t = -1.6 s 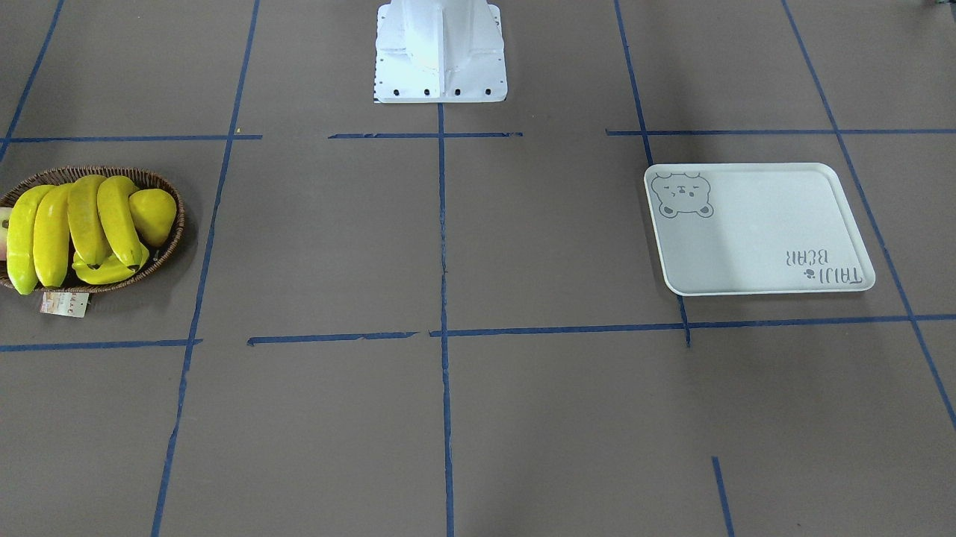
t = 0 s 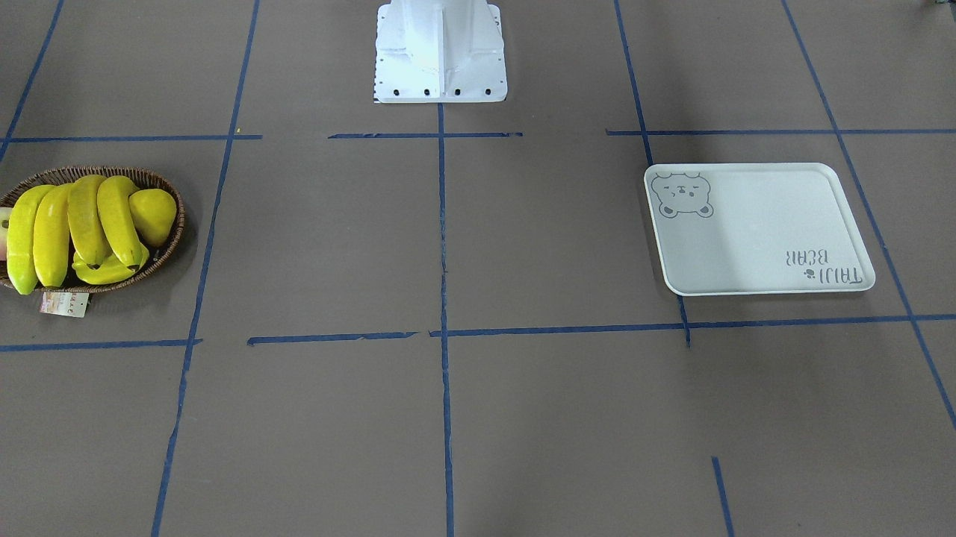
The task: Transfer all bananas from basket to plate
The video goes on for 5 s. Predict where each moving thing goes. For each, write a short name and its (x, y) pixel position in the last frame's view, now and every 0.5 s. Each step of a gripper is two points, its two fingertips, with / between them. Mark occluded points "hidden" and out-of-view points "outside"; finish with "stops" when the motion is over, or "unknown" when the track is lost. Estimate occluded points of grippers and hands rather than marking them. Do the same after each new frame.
robot's right gripper: outside outside outside outside outside (38, 200)/outside (93, 183)/(39, 200) (141, 184)/(92, 198) (154, 182)/(108, 195) (146, 179)/(100, 191) (145, 180)/(99, 191)

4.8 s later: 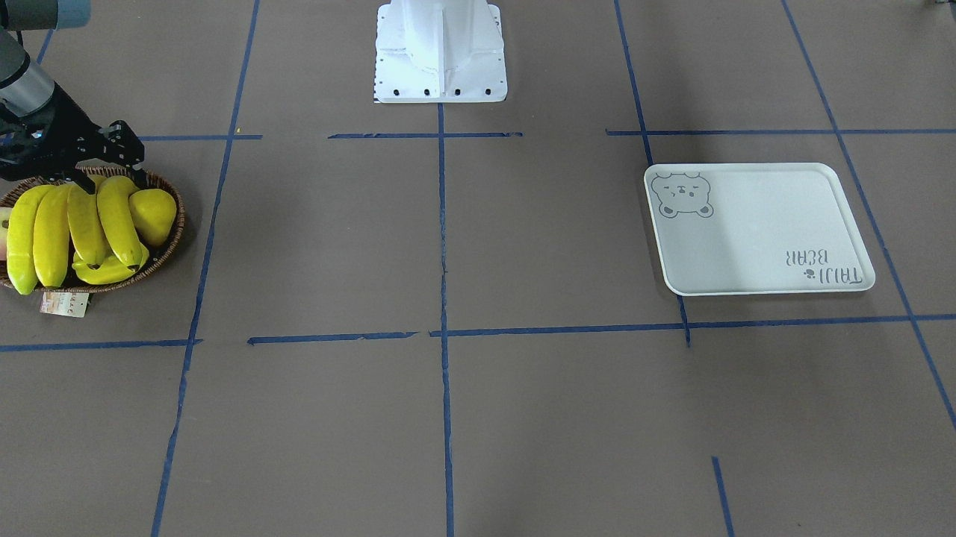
slim yellow banana: (119, 219) (119, 219) (119, 219) (119, 219) (119, 219) (119, 219) (119, 219) (116, 220) (112, 220) (102, 212) (89, 184)
robot's right gripper: (144, 180)/(97, 191) (147, 181)/(103, 191) (144, 181)/(101, 191) (143, 181)/(100, 191) (143, 182)/(99, 192) (142, 185)/(99, 194) (142, 187)/(99, 196) (140, 190)/(101, 199) (131, 194)/(109, 198) (118, 190)/(96, 195) (96, 151)/(76, 159)

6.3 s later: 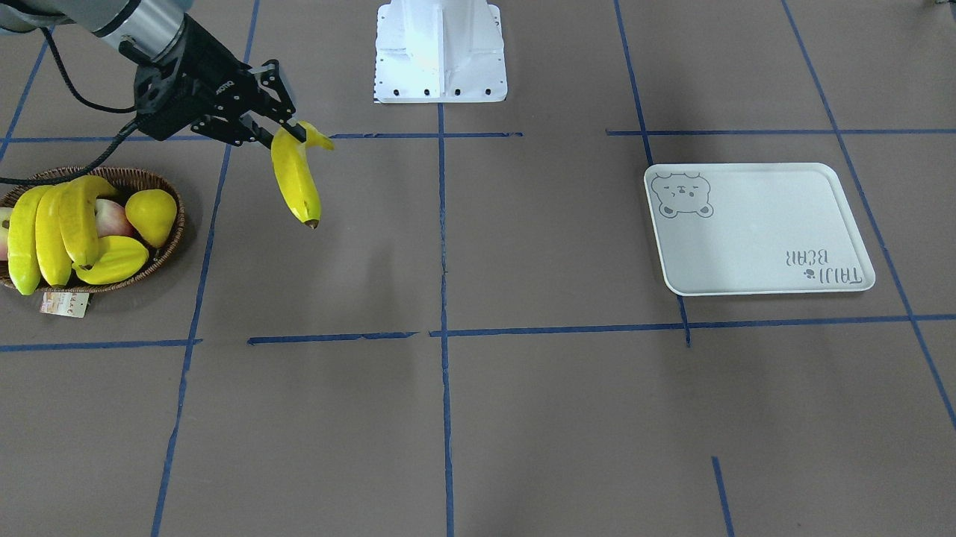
slim yellow banana: (296, 172) (346, 169) (371, 161) (389, 153) (395, 147) (400, 142) (408, 136) (416, 130) (425, 124) (436, 125) (438, 128)
robot's left gripper: outside outside (941, 193)/(901, 181) (887, 205)/(853, 190) (836, 204)/(808, 184) (766, 200)/(746, 179) (667, 188)/(646, 168) (601, 173)/(574, 149) (534, 164)/(503, 137) (494, 155)/(462, 127) (455, 139)/(421, 111)
robot's right gripper: (306, 139)/(286, 150) (356, 136)/(336, 147) (387, 130)/(367, 142) (399, 123)/(379, 135) (401, 119)/(382, 132) (410, 109)/(391, 122) (415, 103)/(397, 117) (421, 97)/(403, 111) (433, 92)/(415, 106) (443, 90)/(425, 104) (445, 92)/(426, 106)

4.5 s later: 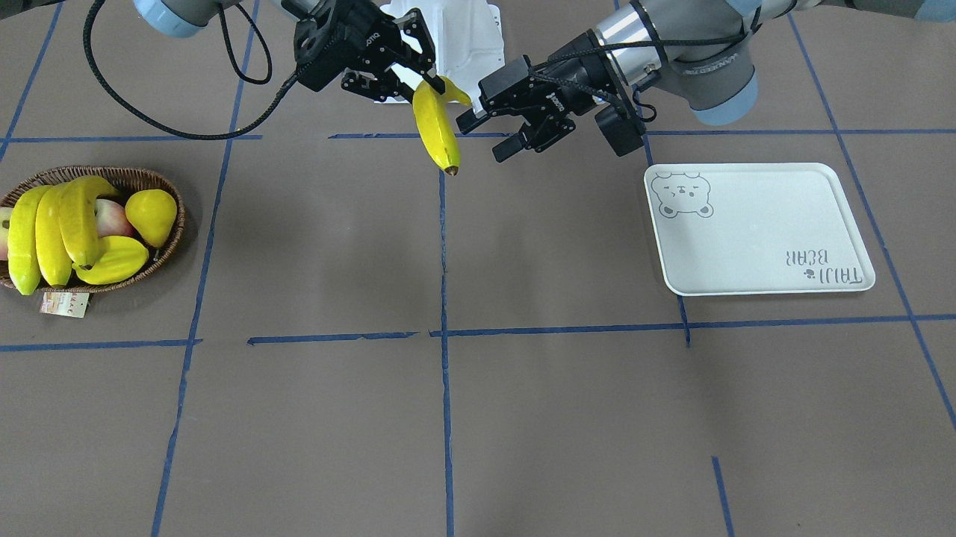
slim yellow banana: (436, 125) (438, 128) (439, 130) (439, 130) (446, 135) (476, 145) (590, 168) (704, 192) (779, 208) (792, 214) (805, 220)
robot's left gripper: (493, 154)/(460, 127) (455, 139)/(421, 111) (448, 139)/(416, 113) (439, 140)/(418, 123) (436, 140)/(423, 130) (460, 163)/(448, 156) (596, 213)/(583, 210) (729, 213)/(715, 211) (796, 222)/(783, 222) (821, 226)/(808, 229) (828, 228)/(810, 233)
robot's right gripper: (443, 90)/(425, 104) (445, 92)/(426, 106) (445, 92)/(426, 106) (446, 91)/(427, 105) (453, 79)/(415, 108) (452, 68)/(406, 105) (435, 74)/(388, 111) (423, 82)/(376, 117) (399, 96)/(352, 128) (389, 103)/(341, 134) (388, 104)/(340, 135)

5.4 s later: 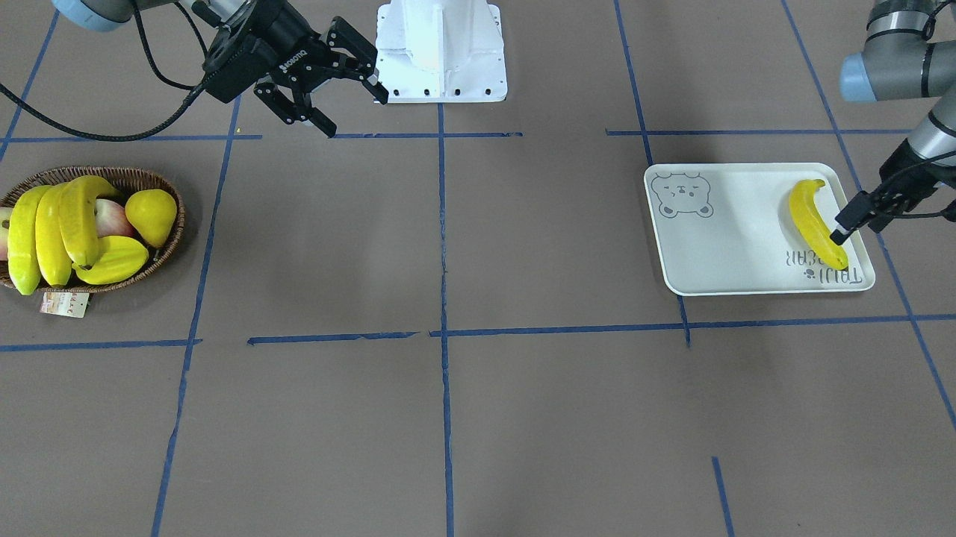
robot's left gripper: (868, 231)/(833, 241) outside/(915, 249) outside/(940, 246) outside/(917, 232) (952, 234)/(907, 229) (884, 235)/(850, 228) (851, 235)/(819, 228) stops
robot's right gripper: (386, 102)/(337, 133) (340, 104)/(290, 131) (240, 133)/(189, 152) (166, 140)/(113, 160) (98, 154)/(42, 173) (86, 178)/(29, 192) (99, 187)/(47, 199) (100, 191)/(65, 200) (102, 191)/(66, 200) stops

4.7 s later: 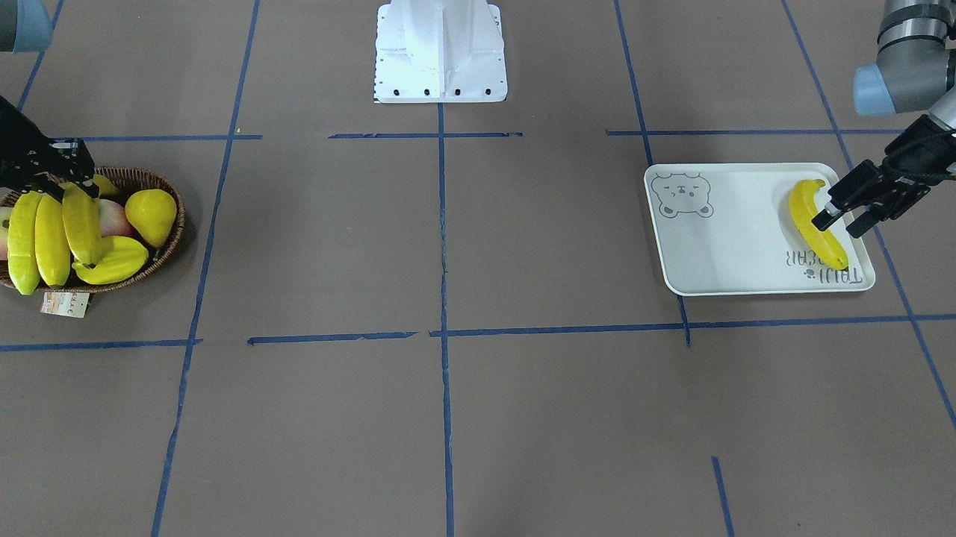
thick yellow banana: (84, 219) (76, 205) (90, 191) (156, 177) (282, 161) (394, 145) (426, 135) (446, 130) (453, 130) (465, 140) (479, 153)
robot's left gripper: (849, 235)/(817, 227) (848, 235)/(816, 227) (833, 238)/(800, 230) (776, 243)/(744, 231) (686, 227)/(659, 215) (572, 194)/(542, 178) (518, 169)/(488, 151) (479, 151)/(447, 131) (458, 146)/(429, 129) (447, 149)/(435, 142) (452, 154)/(440, 148)
robot's right gripper: (99, 194)/(68, 201) (96, 192)/(73, 198) (84, 162)/(63, 170) (153, 151)/(133, 164) (291, 142)/(271, 156) (408, 113)/(388, 129) (437, 101)/(417, 117) (451, 98)/(431, 115) (454, 96)/(434, 113) (454, 97)/(430, 116) (460, 75)/(413, 114)

